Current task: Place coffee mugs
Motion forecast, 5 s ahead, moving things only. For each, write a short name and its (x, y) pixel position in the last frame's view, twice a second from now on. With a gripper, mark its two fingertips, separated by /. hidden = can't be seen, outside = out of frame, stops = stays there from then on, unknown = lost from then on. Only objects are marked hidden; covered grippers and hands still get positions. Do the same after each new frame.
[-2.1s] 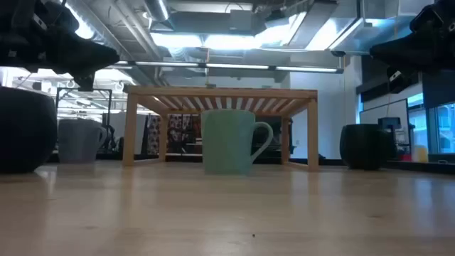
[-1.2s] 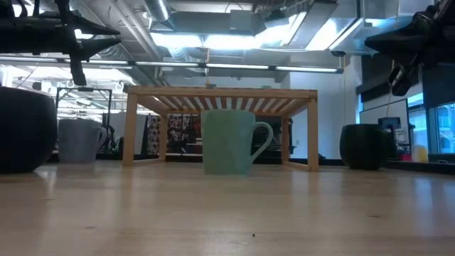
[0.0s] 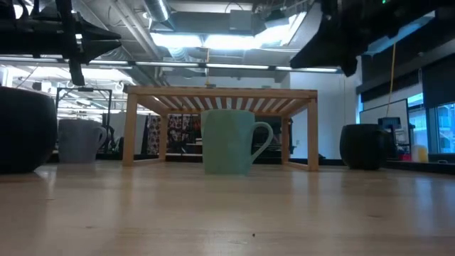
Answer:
light green mug: (232, 141) (232, 141) (232, 141) (230, 141) (226, 117) (239, 76) (264, 34) (272, 73) (277, 81) (278, 83) (279, 85)
robot's right gripper: (289, 69)/(290, 70) (273, 105)/(280, 117) (255, 130)/(264, 136) (257, 140)/(258, 141) (249, 116)/(250, 117) (261, 32)/(262, 34) (279, 33)/(281, 33) (281, 69)/(282, 69) (285, 79)/(286, 79) (283, 81)/(285, 81) (281, 80)/(288, 81)

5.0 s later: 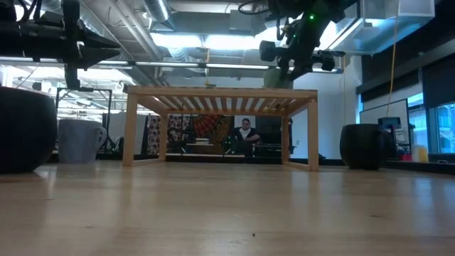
grey mug: (80, 141) (80, 141) (80, 141) (80, 141) (80, 141) (80, 141) (80, 141) (79, 136) (76, 123) (117, 58) (154, 36)
robot's left gripper: (120, 49)/(120, 46) (120, 49)/(120, 46) (121, 43)/(121, 39) (113, 45)/(114, 43) (98, 86)/(99, 86) (88, 103)/(91, 103) (82, 123)/(85, 124) (81, 131)/(83, 132) (81, 111)/(81, 111) (117, 46)/(117, 46) (151, 24)/(151, 24)
robot's right gripper: (281, 80)/(288, 81) (274, 60)/(288, 63) (269, 15)/(278, 23) (263, 22)/(272, 31) (264, 24)/(273, 32) (264, 23)/(273, 32) (264, 23)/(273, 32) (264, 24)/(274, 32) (263, 23)/(273, 31) (248, 5)/(259, 16) outside/(224, 0)

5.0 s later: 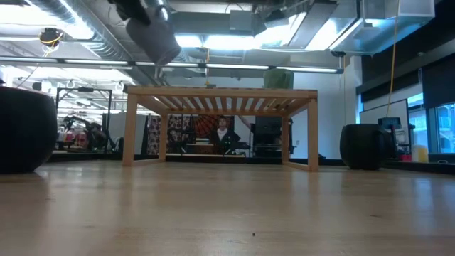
grey mug: (154, 36) (176, 47) (182, 48) (181, 47) (197, 49) (234, 50) (241, 58) (239, 68) (240, 79) (241, 84) (238, 85)
robot's left gripper: (151, 24)/(151, 24) (172, 35)/(172, 35) (179, 35)/(179, 35) (178, 33)/(178, 33) (175, 22)/(175, 18) outside outside stops
robot's right gripper: outside/(224, 0) outside/(207, 5) (188, 22)/(199, 25) (193, 30)/(194, 30) (210, 12)/(212, 13) (249, 32)/(250, 33) (248, 49)/(250, 49) (244, 57)/(245, 57) (242, 72)/(243, 72) (245, 77)/(246, 77) (238, 78)/(241, 79)

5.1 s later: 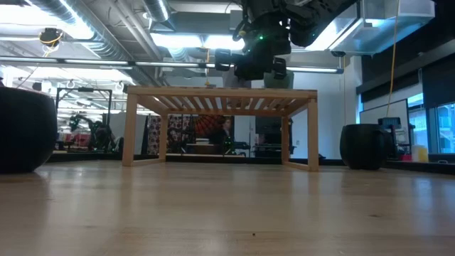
robot's left gripper: outside outside outside outside outside (153, 15)/(153, 8) outside outside outside outside outside
robot's right gripper: (238, 78)/(241, 79) (238, 81)/(241, 82) (236, 77)/(247, 78) (229, 51)/(240, 51) (222, 15)/(231, 20) outside/(257, 8) outside outside outside outside outside

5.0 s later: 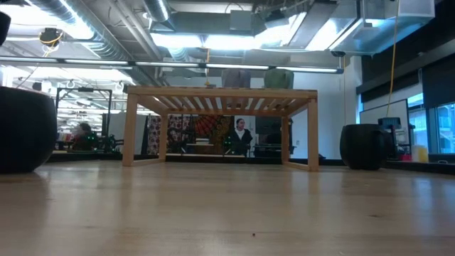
pink mug: hidden hidden hidden hidden hidden hidden hidden (145, 16) (169, 48) (188, 68) (200, 78)
robot's left gripper: outside outside outside outside outside outside outside outside (161, 42)/(163, 41) (178, 70)/(180, 70) (189, 78)/(191, 78)
robot's right gripper: outside outside outside outside outside outside outside outside outside outside/(337, 0) outside/(338, 3)

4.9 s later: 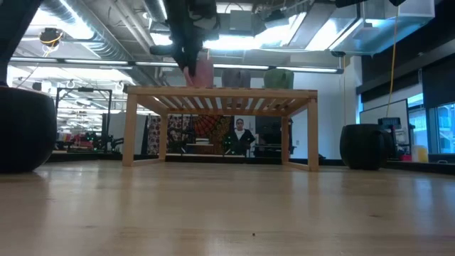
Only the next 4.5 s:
pink mug: (199, 77) (202, 81) (201, 84) stops
robot's left gripper: (189, 76)/(191, 75) (193, 79)/(195, 79) (193, 79)/(196, 79) (195, 79)/(198, 78) (192, 79)/(199, 78) (192, 64)/(198, 61) outside (145, 3)/outside (51, 39)/(46, 31) (31, 83)/(25, 80)
robot's right gripper: outside/(338, 3) outside/(338, 3) outside/(338, 3) outside/(338, 3) outside/(338, 3) outside/(339, 3) outside outside outside outside

